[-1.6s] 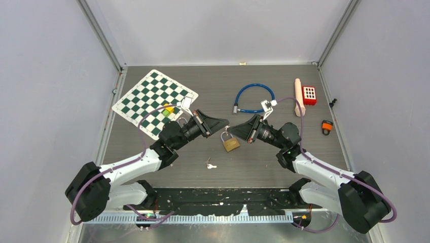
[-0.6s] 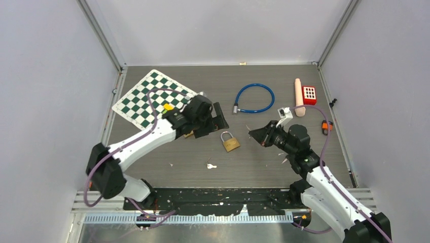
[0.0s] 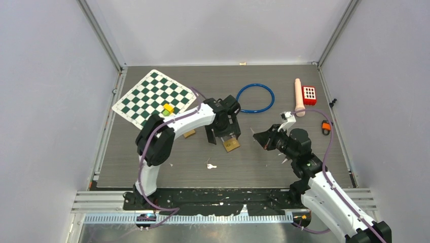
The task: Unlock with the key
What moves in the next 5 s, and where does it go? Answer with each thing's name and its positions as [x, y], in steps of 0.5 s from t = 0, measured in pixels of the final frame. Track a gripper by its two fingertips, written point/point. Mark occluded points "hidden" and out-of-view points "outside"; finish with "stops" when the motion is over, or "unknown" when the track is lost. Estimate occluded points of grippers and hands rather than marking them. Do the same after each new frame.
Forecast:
brass padlock: [230, 142] [230, 142] [230, 142] [223, 145] [216, 148] [212, 149] [212, 145] [212, 142] [212, 140] [211, 140] [208, 142]
small silver key on a ring: [253, 133] [253, 134] [253, 134] [252, 136] [251, 137] [248, 139] [242, 142] [235, 145] [231, 147] [228, 147] [227, 147]
robot's left gripper: [217, 143]/[237, 138] [221, 145]/[240, 141] [221, 144]/[236, 140] [207, 151]/[219, 147] [204, 152]/[218, 145] [205, 152]/[219, 146] [206, 152]/[217, 146] [207, 140]/[218, 132] [208, 143]/[218, 134] [206, 142]/[215, 133] [200, 146]/[209, 139]
robot's right gripper: [255, 135]/[255, 135] [255, 137]/[255, 137] [255, 137]/[255, 137] [254, 139]/[254, 139] [252, 139]/[252, 139] [252, 139]/[252, 139] [250, 140]/[250, 140] [237, 148]/[237, 148] [234, 148]/[234, 148] [230, 150]/[230, 150] [229, 150]/[229, 150]

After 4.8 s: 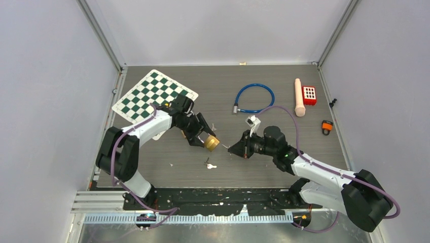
small silver key on a ring: [227, 148] [227, 147] [228, 146] [228, 146] [230, 147] [229, 148] [229, 148] [223, 147] [218, 145] stops
robot's left gripper: [205, 144]/[214, 136] [197, 147]/[207, 141] [197, 148]/[209, 143] [196, 149]/[212, 144] [197, 150]/[213, 144] [200, 150]/[211, 145] [197, 149]/[208, 143] [202, 140]/[212, 132] [205, 140]/[215, 131] stops
robot's right gripper: [229, 150]/[229, 150] [230, 149]/[230, 149] [230, 148]/[230, 148] [230, 148]/[231, 148] [232, 149]/[232, 149] [233, 149]/[233, 149] [232, 151]/[233, 151] [226, 149]/[226, 149] [220, 146]/[220, 146] stops

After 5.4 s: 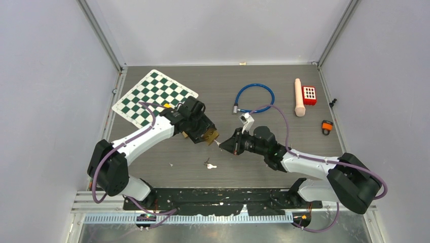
brass padlock: [209, 136] [209, 136] [209, 136] [212, 138] [211, 137] [210, 137] [210, 136] [207, 139] [204, 145] [201, 151] [201, 151]
small silver key on a ring: [218, 144] [218, 144] [218, 144] [220, 146] [220, 145] [220, 143] [220, 142] [222, 141] [225, 140] [229, 143] [230, 142]
robot's left gripper: [206, 138]/[215, 129] [206, 139]/[215, 129] [206, 139]/[215, 130] [207, 140]/[216, 131] [207, 140]/[215, 130] [207, 139]/[216, 130] [205, 137]/[213, 128] [206, 141]/[214, 131] [200, 143]/[207, 133] [196, 157]/[203, 147] [194, 153]/[206, 137]
robot's right gripper: [221, 145]/[221, 145] [221, 146]/[221, 146] [220, 146]/[221, 146] [222, 146]/[222, 146] [222, 146]/[222, 146] [222, 144]/[223, 144] [221, 142]/[222, 142] [221, 134]/[222, 133] [224, 134]/[225, 134] [230, 138]/[231, 138] [231, 140]/[232, 140]

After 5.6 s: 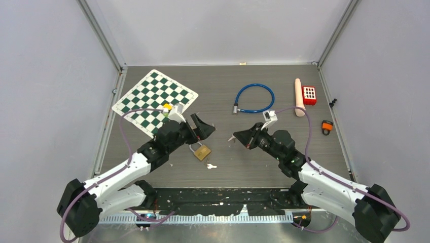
small silver key on a ring: [232, 139] [235, 132] [237, 129] [237, 128] [237, 128] [232, 130] [230, 136] stops
robot's left gripper: [200, 132]/[214, 127] [227, 129]/[232, 132] [233, 131]/[235, 132] [234, 130]/[235, 130] [235, 130]/[235, 130] [229, 129]/[230, 130] [225, 134]/[225, 134] [228, 131]/[228, 131] [227, 128]/[227, 128] [226, 127]/[226, 127] [213, 127]/[217, 125]
robot's right gripper: [235, 133]/[235, 133] [237, 128]/[238, 128] [240, 125]/[240, 125] [240, 124]/[240, 124] [239, 125]/[239, 125] [237, 128]/[240, 127] [233, 131]/[235, 128] [231, 132]/[231, 129] stops

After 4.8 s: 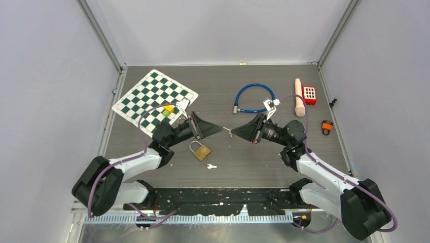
brass padlock: [201, 151] [201, 151] [201, 151] [201, 151] [201, 151] [201, 151] [201, 151] [200, 151] [201, 150] [204, 147] [206, 144]
small silver key on a ring: [228, 130] [227, 140] [225, 150] [229, 154] [232, 156] [234, 155] [234, 154] [234, 154] [232, 154] [228, 151] [223, 149]
robot's left gripper: [221, 127]/[222, 126] [183, 135]/[198, 126] [177, 157]/[193, 150] [188, 153]/[205, 148] [190, 144]/[208, 146] [196, 143]/[212, 150] [198, 145]/[211, 152] [201, 147]/[210, 151] [201, 142]/[211, 143] [204, 141]/[213, 139] [205, 139]/[214, 137]
robot's right gripper: [232, 130]/[232, 130] [234, 132]/[234, 132] [227, 150]/[227, 150] [232, 153]/[232, 153] [234, 154]/[234, 154] [236, 154]/[236, 154] [237, 155]/[237, 154] [237, 154]/[237, 154] [234, 152]/[234, 152] [223, 145]/[223, 145] [223, 147]/[223, 147]

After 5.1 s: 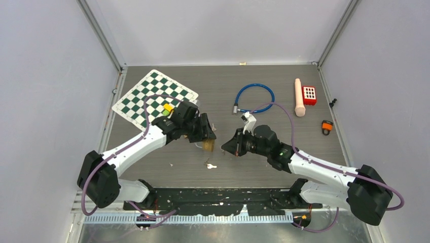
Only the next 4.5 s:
brass padlock: [206, 144] [207, 144] [207, 144] [206, 146] [206, 145] [207, 147] [208, 150] [211, 148] [220, 143] [220, 143]
small silver key on a ring: [222, 148] [221, 148] [220, 148] [219, 149] [218, 148] [217, 149] [217, 151] [221, 148] hidden [236, 143]
robot's left gripper: [206, 139]/[215, 137] [207, 139]/[216, 137] [207, 139]/[215, 136] [206, 140]/[216, 139] [206, 140]/[216, 139] [207, 142]/[217, 141] [208, 145]/[217, 143] [210, 144]/[219, 143] [236, 138]/[237, 138] [206, 134]/[222, 133]
robot's right gripper: [223, 147]/[223, 147] [222, 147]/[222, 147] [221, 147]/[222, 147] [221, 148]/[221, 147] [219, 146]/[220, 146] [217, 147]/[217, 147] [218, 149]/[218, 149] [221, 147]/[221, 147] [223, 138]/[223, 138] [235, 142]/[235, 142]

